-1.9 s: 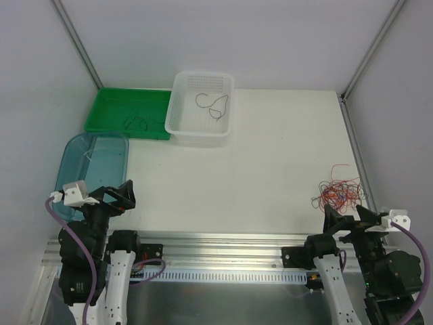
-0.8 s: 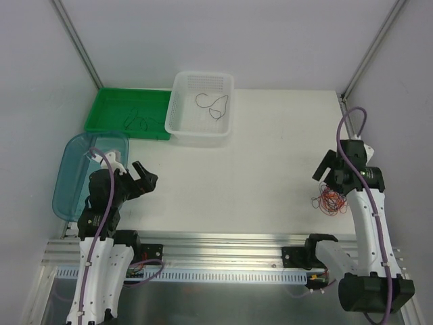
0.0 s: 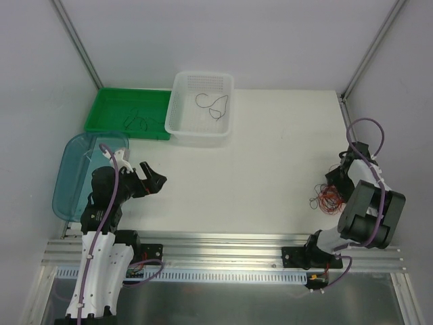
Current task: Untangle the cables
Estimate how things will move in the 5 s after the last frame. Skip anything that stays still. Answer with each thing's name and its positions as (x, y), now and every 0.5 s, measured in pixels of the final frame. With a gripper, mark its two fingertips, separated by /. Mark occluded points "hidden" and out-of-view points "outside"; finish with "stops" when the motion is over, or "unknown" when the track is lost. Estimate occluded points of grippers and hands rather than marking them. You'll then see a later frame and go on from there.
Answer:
orange cable: (335, 194) (303, 188) (251, 204) (226, 210) (223, 209) (223, 209) (218, 192) (224, 177) (218, 200) (221, 199) (222, 199)
black cable: (329, 196) (299, 190) (255, 204) (235, 207) (233, 205) (233, 206) (236, 199) (268, 181) (239, 207) stops
tangle of red and dark cables: (333, 197) (301, 189) (255, 205) (235, 209) (233, 207) (234, 208) (240, 202) (270, 178) (248, 209) stops
robot's left gripper: (145, 180)/(165, 177) (146, 180)/(166, 177) (154, 181)/(172, 179) (183, 197)/(199, 197) (192, 201)/(207, 197) (205, 201)/(206, 201) (183, 174)/(183, 174) (166, 187)/(166, 186) (173, 192)/(185, 189) (204, 204)/(221, 202) (219, 209)/(232, 205)
robot's right gripper: (332, 185)/(343, 201) (298, 181)/(298, 181) (229, 204)/(232, 201) (226, 201)/(242, 190) (233, 206)/(249, 199) (223, 209)/(238, 204) (244, 196)/(244, 196) (286, 153)/(286, 153) (255, 189)/(261, 187) (255, 203)/(270, 200) (242, 205)/(256, 206)

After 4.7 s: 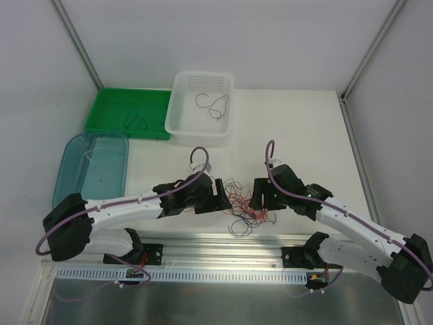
orange cable: (222, 199) (222, 198) (222, 197) (224, 196) (226, 193) (229, 190) (219, 175) (155, 143) (155, 138) (150, 140) (126, 135)
black cable: (239, 207) (239, 207) (239, 207) (246, 205) (257, 204) (268, 202) (274, 200) stops
tangle of red and dark cables: (248, 209) (248, 209) (248, 209) (254, 207) (264, 203) (274, 198) (281, 195) (282, 199) (282, 201) stops
robot's left gripper: (215, 208)/(231, 205) (211, 214)/(222, 209) (210, 210)/(219, 204) (221, 207)/(225, 204) (222, 202)/(223, 202) (203, 183)/(204, 183) (174, 154)/(174, 154) (137, 106)/(138, 106) (138, 101)/(139, 101) (152, 118)/(153, 118) (100, 95)/(101, 95)
robot's right gripper: (250, 204)/(264, 204) (241, 206)/(255, 206) (241, 204)/(254, 205) (240, 204)/(253, 206) (251, 207)/(251, 207) (288, 194)/(288, 194) (303, 190)/(303, 190) (304, 198)/(304, 198) (291, 197)/(303, 203) (278, 188)/(298, 191) (272, 196)/(291, 195)

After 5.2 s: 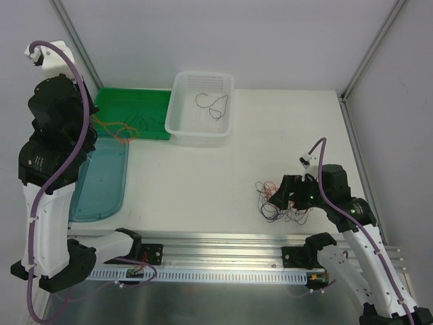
orange cable: (112, 129) (93, 177) (93, 189) stops
black cable: (275, 203) (275, 203) (275, 203) (275, 203) (269, 202) (260, 199) (256, 199) (249, 193) (209, 161) (187, 162) (194, 193)
tangle of red and dark cables: (283, 202) (283, 202) (283, 202) (282, 202) (277, 199) (268, 194) (264, 194) (264, 192) (261, 184) (257, 189) (235, 197)
robot's left gripper: (70, 89)/(72, 88) (56, 115)/(58, 114) (60, 141)/(91, 128) (161, 168)/(182, 169) (178, 187)/(197, 189) (211, 191)/(231, 196) (237, 186)/(245, 190) (232, 177)/(233, 178) (167, 132)/(168, 132) (129, 125)/(130, 125) (179, 166)/(180, 166)
robot's right gripper: (270, 200)/(289, 198) (268, 204)/(287, 200) (270, 204)/(290, 201) (274, 201)/(294, 203) (263, 203)/(275, 203) (259, 195)/(259, 195) (253, 196)/(253, 196) (260, 194)/(260, 194) (287, 191)/(287, 191) (293, 195)/(293, 195) (259, 185)/(278, 184)

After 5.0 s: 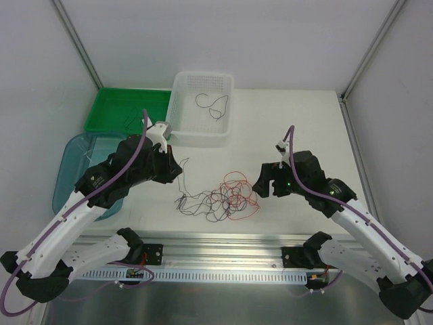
black cable: (195, 195) (197, 195) (198, 195) (197, 194) (192, 187) (187, 180) (171, 169) (160, 156) (178, 170) (198, 185) (207, 190)
tangle of red and dark cables: (233, 198) (233, 198) (233, 198) (235, 197) (246, 194) (256, 191) (260, 192) (260, 195) (258, 197) stops
robot's left gripper: (181, 169)/(182, 169) (186, 168)/(187, 168) (189, 167)/(189, 167) (186, 168)/(186, 168) (148, 173)/(149, 173) (135, 175)/(136, 175) (95, 153)/(96, 153) (61, 124)/(62, 123) (171, 161)/(172, 161) (169, 195)/(182, 196) (196, 168)/(214, 178)
robot's right gripper: (254, 187)/(272, 184) (200, 202)/(214, 192) (185, 210)/(197, 203) (193, 203)/(194, 203) (242, 179)/(242, 179) (291, 185)/(291, 185) (301, 196)/(301, 196) (296, 194)/(303, 200) (265, 188)/(284, 189) (246, 206)/(264, 200) (245, 204)/(263, 197)

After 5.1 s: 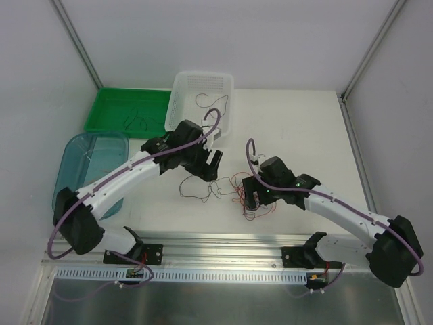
black cable: (207, 190) (207, 190) (209, 190) (193, 184) (177, 178) (177, 179) (169, 140) (156, 85) (143, 89) (143, 108) (140, 112)
tangle of red and dark cables: (254, 198) (254, 198) (254, 198) (266, 193) (283, 188) (280, 191) stops
robot's left gripper: (201, 167)/(217, 177) (219, 174)/(228, 182) (223, 184)/(224, 185) (207, 162)/(208, 162) (162, 155)/(163, 155) (166, 166)/(166, 166) (161, 112)/(162, 112) (124, 40)/(125, 39) (113, 38)/(114, 37) (130, 92)/(131, 91) (122, 104)/(139, 90)
robot's right gripper: (245, 203)/(263, 196) (244, 201)/(262, 194) (241, 206)/(259, 199) (249, 205)/(252, 204) (283, 192)/(283, 192) (270, 196)/(280, 198) (261, 193)/(282, 193) (263, 193)/(284, 192) (258, 194)/(278, 193) (256, 196)/(276, 195) (267, 182)/(290, 184)

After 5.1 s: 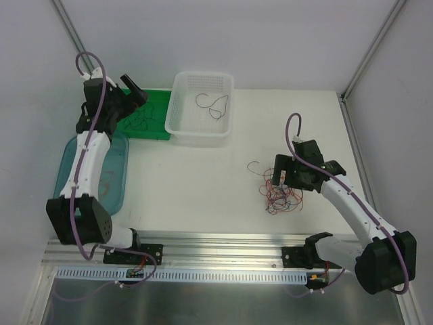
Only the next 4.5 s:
tangle of red and dark cables: (279, 192) (263, 194) (245, 196) (245, 196) (245, 196) (245, 196) (245, 195) (242, 191) (228, 181) (222, 187)
robot's left gripper: (130, 108)/(149, 95) (182, 190)/(201, 187) (187, 197)/(207, 194) (216, 187)/(237, 189) (233, 175)/(247, 189) (242, 175)/(246, 190) (245, 183)/(245, 183) (242, 166)/(243, 166) (233, 147)/(234, 147) (232, 152)/(233, 152)
robot's right gripper: (272, 183)/(294, 186) (263, 196)/(277, 198) (227, 197)/(243, 193) (260, 188)/(277, 187) (270, 188)/(287, 188) (276, 189)/(293, 190) (275, 190)/(292, 191) (264, 194)/(280, 194) (250, 187)/(264, 187) (224, 189)/(237, 187)

